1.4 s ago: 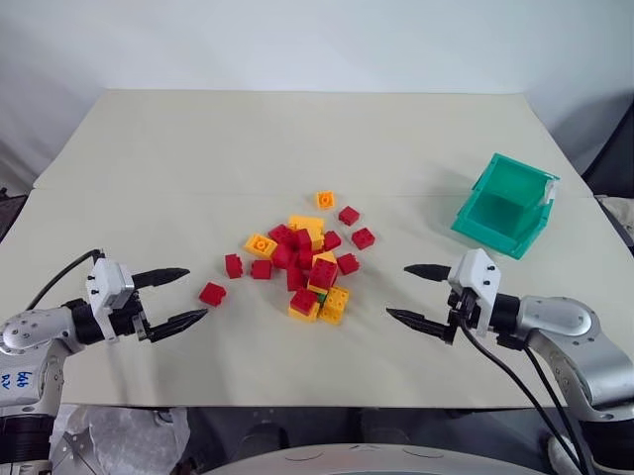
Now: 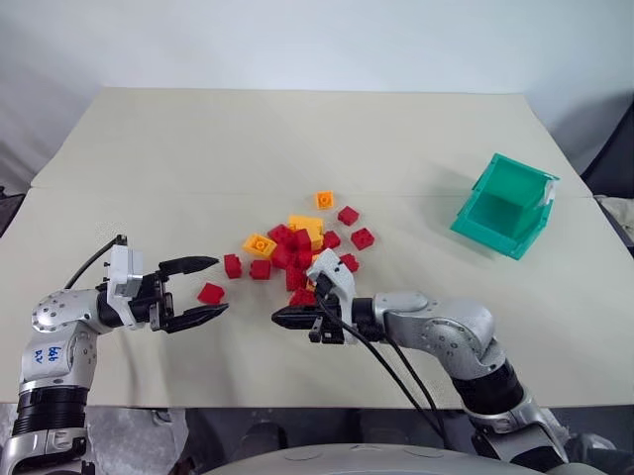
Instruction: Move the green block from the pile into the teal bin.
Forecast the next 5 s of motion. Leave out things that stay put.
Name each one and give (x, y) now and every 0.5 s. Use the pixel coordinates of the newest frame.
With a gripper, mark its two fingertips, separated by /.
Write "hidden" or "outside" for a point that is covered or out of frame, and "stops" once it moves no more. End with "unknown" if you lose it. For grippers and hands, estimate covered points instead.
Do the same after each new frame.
green block: hidden hidden hidden (341, 269) (338, 268) (335, 269) (334, 269) (330, 275) (344, 258) (421, 224) (497, 191)
small red block: (303, 299) (309, 294) (316, 293) (321, 292) (318, 291) (316, 291) (314, 292) (308, 292) (303, 291) (306, 291) (308, 291)
small yellow block: (319, 260) hidden hidden (343, 234) (340, 232) hidden hidden (329, 232) (331, 232) (334, 232) (337, 232)
left gripper: (220, 260)/(230, 305) (224, 257)/(234, 302) (230, 253)/(240, 298) (234, 249)/(246, 294) (238, 248)/(248, 292) (239, 252)/(250, 297) (239, 257)/(251, 302) (240, 253)/(252, 298) (256, 243)/(269, 288) (302, 221)/(318, 263) (347, 198)/(368, 239)
right gripper: (271, 316)/(271, 319) (326, 297)/(322, 312) (392, 283)/(383, 312) (457, 274)/(445, 318) (388, 242)/(380, 286) (344, 239)/(344, 279) (330, 250)/(338, 287) (332, 263)/(339, 300) (343, 245)/(344, 268) (419, 213)/(416, 235) (494, 181)/(488, 201)

